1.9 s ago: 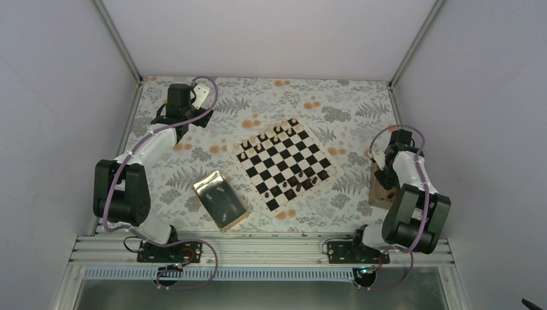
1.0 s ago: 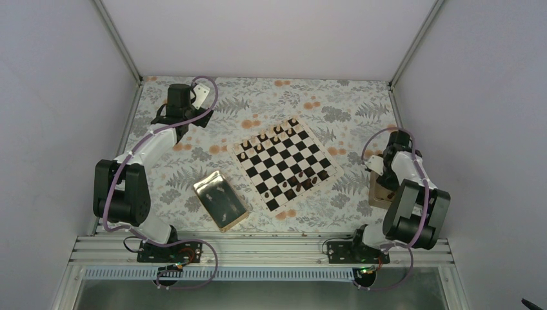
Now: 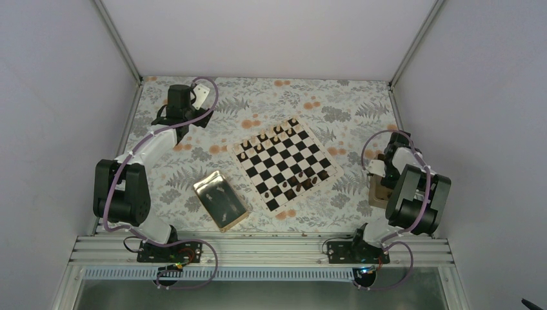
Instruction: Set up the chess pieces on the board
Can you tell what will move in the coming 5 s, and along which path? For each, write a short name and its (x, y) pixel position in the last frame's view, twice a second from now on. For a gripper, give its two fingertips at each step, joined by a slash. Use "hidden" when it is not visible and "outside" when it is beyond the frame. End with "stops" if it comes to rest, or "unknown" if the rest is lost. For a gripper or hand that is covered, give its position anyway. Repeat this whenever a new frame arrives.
robot's left gripper: (186, 97)/(208, 110) (185, 97)/(208, 110) (185, 97)/(208, 110) (183, 93)/(206, 107) (173, 91)/(197, 105) (170, 91)/(195, 104) stops
robot's right gripper: (395, 188)/(398, 180) (394, 184)/(396, 181) (399, 177)/(401, 173) (364, 154)/(365, 150) (307, 172)/(306, 168) (290, 190)/(289, 186) (285, 196)/(283, 192) (284, 197)/(282, 193) (283, 197)/(282, 193) (285, 201)/(281, 191) (287, 192)/(284, 182)

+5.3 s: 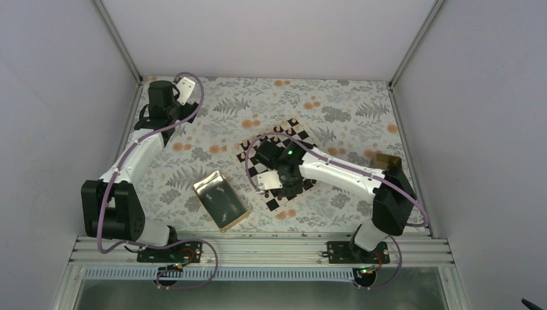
robot's right gripper: (289, 191)/(286, 181) (283, 198)/(281, 189) (282, 199)/(279, 190) (279, 196)/(278, 192) (281, 196)/(280, 192) (281, 197)/(280, 193) (281, 198)/(280, 194) (284, 199)/(281, 189) (329, 145)/(334, 132) (383, 147)/(392, 142) (384, 163)/(393, 161)

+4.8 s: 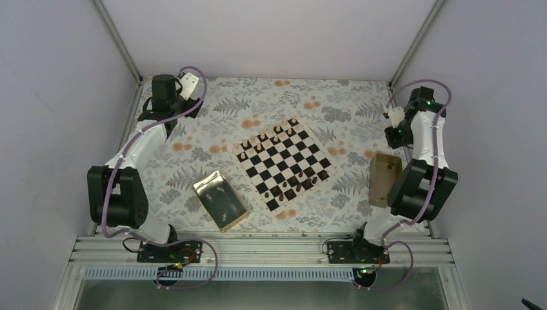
robot's right gripper: (390, 145)/(399, 142) (385, 172)/(394, 169) (390, 165)/(399, 161) (388, 166)/(396, 162) (388, 166)/(394, 164) (387, 166)/(390, 164) (389, 166)/(392, 164) (389, 162)/(392, 161) (352, 147)/(354, 145) (335, 166)/(337, 163) (331, 167)/(333, 165)

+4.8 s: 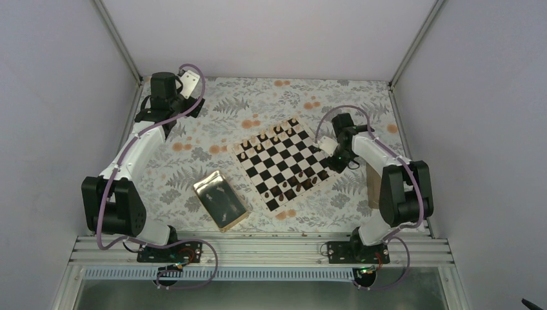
robot's right gripper: (332, 167)/(334, 165) (331, 170)/(333, 167) (332, 169)/(334, 166) (331, 173)/(337, 165) (367, 171)/(378, 162) (389, 184)/(400, 176) (386, 200)/(395, 193) (388, 199)/(396, 192) (390, 197)/(397, 189) (385, 196)/(391, 188) (385, 198)/(391, 189)

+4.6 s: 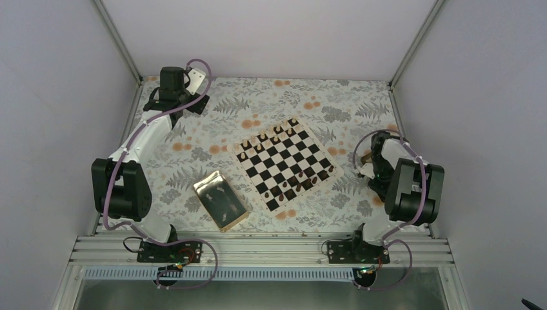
robot's right gripper: (385, 198)/(391, 190) (385, 196)/(391, 187) (383, 189)/(389, 179) (389, 188)/(393, 178) (393, 194)/(395, 182) (387, 204)/(389, 192) (388, 205)/(390, 196) (390, 201)/(391, 198) (394, 189)/(395, 186) (396, 178)/(397, 175) (401, 165)/(402, 162)

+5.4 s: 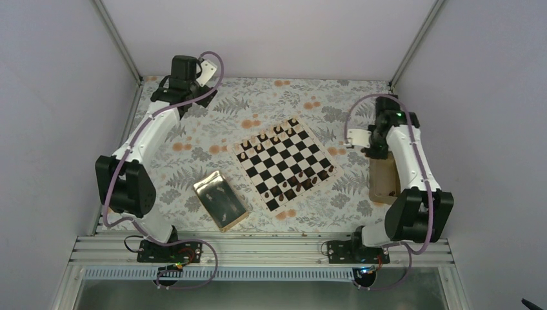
robot's left gripper: (188, 72)/(210, 90) (182, 75)/(206, 92) (181, 77)/(205, 94) (177, 79)/(202, 96) (169, 83)/(194, 99) (170, 84)/(196, 100) (171, 84)/(197, 100) (172, 84)/(197, 100) (172, 84)/(197, 100) (171, 84)/(197, 99) (171, 90)/(197, 105)
robot's right gripper: (369, 152)/(370, 148) (320, 160)/(320, 156) (294, 178)/(293, 175) (280, 194)/(279, 190) (275, 200)/(273, 197) (278, 203)/(276, 199) (277, 200)/(275, 197) (279, 201)/(276, 195) (274, 195)/(272, 188) (297, 216)/(295, 206) (287, 213)/(286, 205)

